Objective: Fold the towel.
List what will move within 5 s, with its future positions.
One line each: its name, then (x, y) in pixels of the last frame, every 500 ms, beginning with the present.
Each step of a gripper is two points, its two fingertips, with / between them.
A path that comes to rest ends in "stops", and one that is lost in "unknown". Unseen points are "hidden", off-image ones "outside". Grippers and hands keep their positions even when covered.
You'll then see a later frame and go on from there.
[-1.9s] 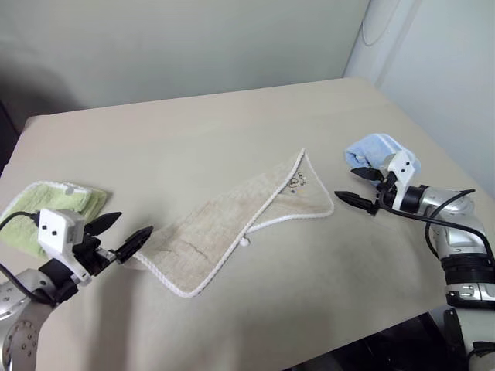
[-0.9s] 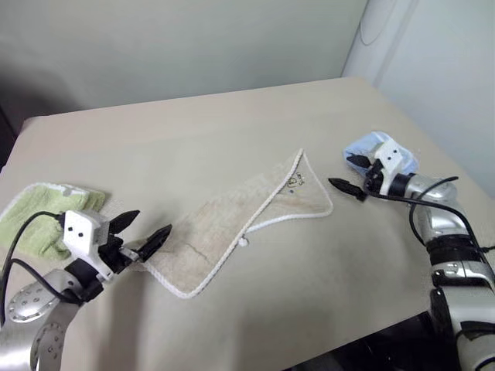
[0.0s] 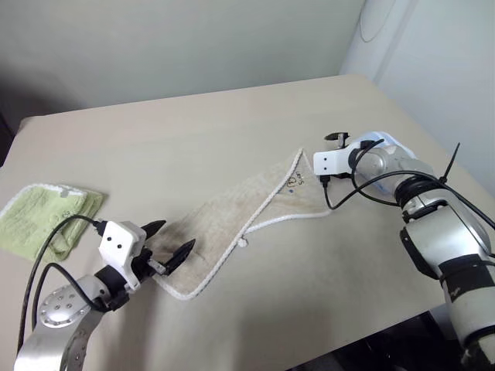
beige towel with white trim: (229, 222) (229, 222) (229, 222) (229, 222) (229, 222) (229, 222) (229, 222) (229, 222) (228, 220) (225, 214) (224, 209)
left gripper: (166, 221)/(195, 239) (166, 217)/(195, 236) (165, 216)/(195, 234) (165, 217)/(195, 236) (160, 213)/(191, 233) (161, 211)/(189, 235) (178, 232)/(191, 268) (189, 265)/(187, 311) (185, 262)/(180, 302) (173, 207)/(173, 227) (160, 163)/(164, 167)
right gripper: (324, 138)/(320, 172) (308, 130)/(306, 165) (299, 134)/(298, 162) (297, 148)/(297, 159) (300, 155)/(300, 159) (307, 154)/(307, 158) (308, 155)/(308, 159) (305, 157)/(305, 161) (303, 156)/(303, 160) (303, 152)/(303, 156) (305, 148)/(305, 152)

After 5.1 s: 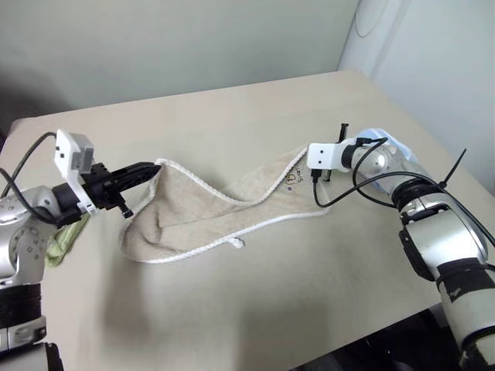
beige towel with white trim: (224, 208) (226, 177) (229, 94) (240, 152) (251, 210) (246, 202) (224, 130) (221, 135) (229, 172) (237, 209) (240, 203)
left gripper: (157, 163)/(161, 166) (125, 125)/(129, 127) (102, 38)/(107, 40) (124, 144)/(128, 146) (145, 250)/(149, 252) (141, 206)/(145, 208) (94, 81)/(98, 83) (92, 98)/(96, 100) (108, 159)/(112, 161) (125, 220)/(128, 222) (133, 207)/(144, 212)
right gripper: (309, 147)/(309, 151) (326, 126)/(326, 130) (355, 59)/(355, 63) (358, 126)/(358, 129) (361, 192)/(360, 196) (343, 164)/(342, 168) (343, 95)/(343, 99) (343, 101)/(343, 104) (340, 135)/(340, 138) (338, 169)/(337, 172) (330, 159)/(329, 164)

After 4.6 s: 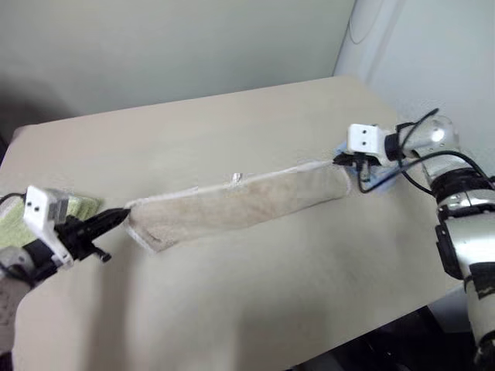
beige towel with white trim: (238, 204) (240, 202) (241, 201) (241, 201) (241, 201) (240, 201) (238, 200) (239, 200) (243, 199) (247, 199) (247, 199)
left gripper: (127, 208)/(131, 209) (135, 207)/(147, 213) (133, 206)/(156, 216) (111, 199)/(143, 213) (161, 173)/(191, 195) (172, 179)/(202, 200) (184, 184)/(213, 206) (189, 186)/(217, 208) (189, 184)/(218, 206) (189, 182)/(218, 205) (190, 188)/(219, 208)
right gripper: (333, 159)/(333, 163) (329, 159)/(328, 164) (331, 150)/(327, 159) (351, 124)/(338, 144) (346, 163)/(350, 169) (336, 162)/(342, 176) (325, 162)/(334, 183) (316, 169)/(324, 186) (301, 177)/(304, 187) (286, 185)/(285, 188) (268, 192)/(265, 205)

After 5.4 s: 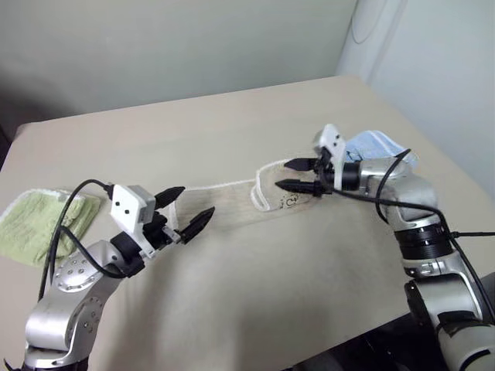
beige towel with white trim: (247, 199) (247, 201) (247, 202) (248, 201) (253, 200) (251, 199) (244, 194) (252, 189) (254, 191) (256, 194) (259, 193)
left gripper: (185, 187)/(215, 207) (174, 193)/(204, 203) (174, 214)/(192, 219) (186, 231)/(188, 237) (194, 214)/(196, 221) (190, 209)/(192, 216) (186, 179)/(187, 183) (217, 156)/(220, 159) (217, 157)/(229, 161) (217, 157)/(238, 162) (244, 175)/(247, 179)
right gripper: (284, 165)/(275, 183) (278, 183)/(275, 188) (274, 169)/(272, 171) (269, 143)/(268, 145) (270, 141)/(269, 143) (272, 140)/(270, 142) (278, 141)/(277, 143) (287, 141)/(285, 144) (293, 145)/(291, 147) (299, 148)/(297, 151) (264, 170)/(262, 172)

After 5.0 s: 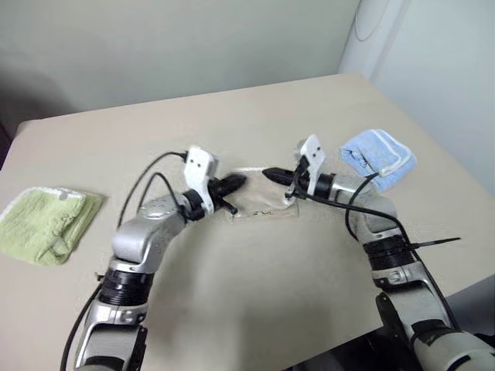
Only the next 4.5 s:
beige towel with white trim: (259, 193) (261, 194) (260, 195) (256, 195) (252, 194) (257, 187) (360, 134) (373, 145) stops
left gripper: (244, 175)/(247, 179) (244, 184)/(247, 186) (184, 199)/(187, 202) (183, 203)/(187, 206) (189, 204)/(193, 206) (191, 206)/(194, 209) (196, 202)/(199, 204) (203, 199)/(206, 202) (194, 198)/(198, 200) (184, 192)/(188, 194)
right gripper: (264, 170)/(262, 172) (270, 191)/(268, 193) (285, 178)/(289, 182) (281, 189)/(285, 195) (253, 195)/(256, 198) (268, 182)/(270, 185) (372, 130)/(374, 134) (381, 151)/(384, 161) (417, 130)/(402, 150) (469, 104)/(427, 126)

